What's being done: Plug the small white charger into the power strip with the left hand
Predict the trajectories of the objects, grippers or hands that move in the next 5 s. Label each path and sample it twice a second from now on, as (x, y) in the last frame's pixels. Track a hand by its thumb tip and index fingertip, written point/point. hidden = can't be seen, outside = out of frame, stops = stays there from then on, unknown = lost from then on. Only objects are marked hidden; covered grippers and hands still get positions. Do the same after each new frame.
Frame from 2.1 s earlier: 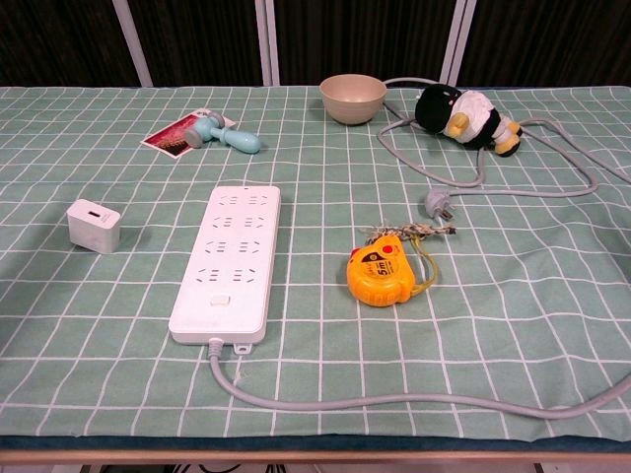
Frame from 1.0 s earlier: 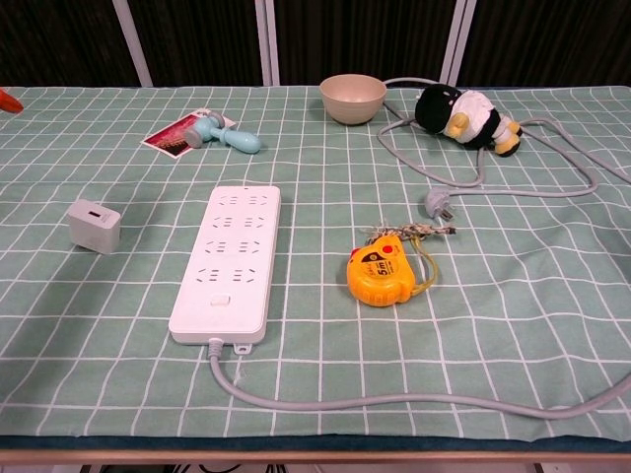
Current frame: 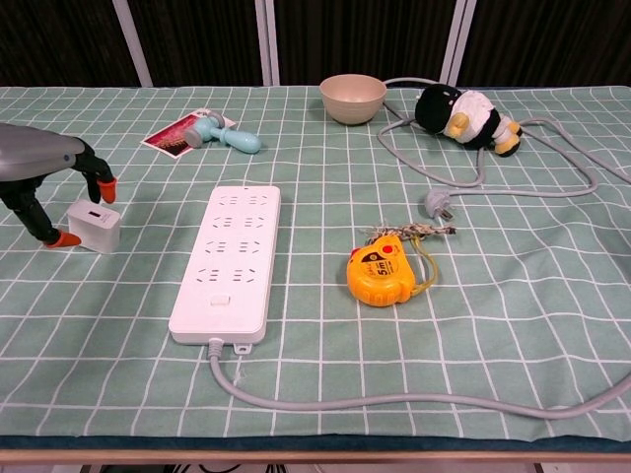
small white charger: (94, 227) (91, 230) (114, 200) (191, 164) (223, 176) (231, 187) (232, 194) (230, 200) (225, 203) (219, 205) (211, 208)
white power strip: (228, 264) (228, 264) (228, 264) (228, 264) (228, 264) (228, 264) (228, 264) (226, 264) (222, 264) (217, 267) (209, 271)
left robot hand: (80, 240)/(109, 202) (90, 236)/(104, 214) (115, 204)/(125, 180) (193, 165)/(197, 139) (226, 177)/(227, 152) (235, 188)/(235, 164) (235, 194)/(236, 171) (234, 201)/(235, 178) (228, 205)/(229, 183) (222, 211)/(221, 187) (200, 240)/(210, 186)

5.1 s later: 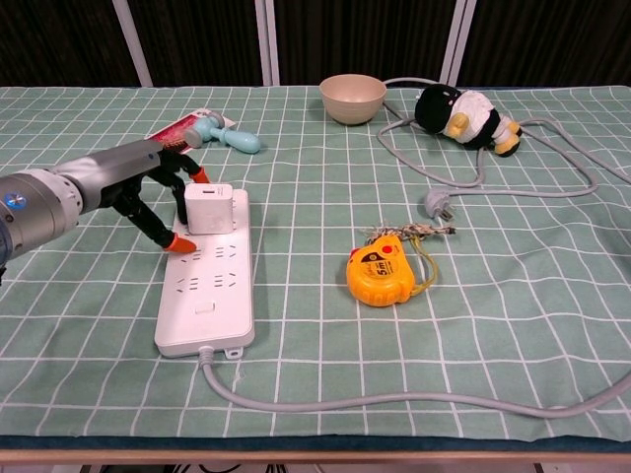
left robot hand: (195, 247)/(208, 185) (221, 179)/(222, 134) (251, 124)/(234, 115) (274, 151)/(242, 138) (276, 162)/(242, 147) (259, 160)/(226, 147) (248, 167)/(216, 154) (251, 169)/(218, 156) (247, 170)/(216, 157) (229, 112)/(202, 100) (94, 42)/(77, 31)

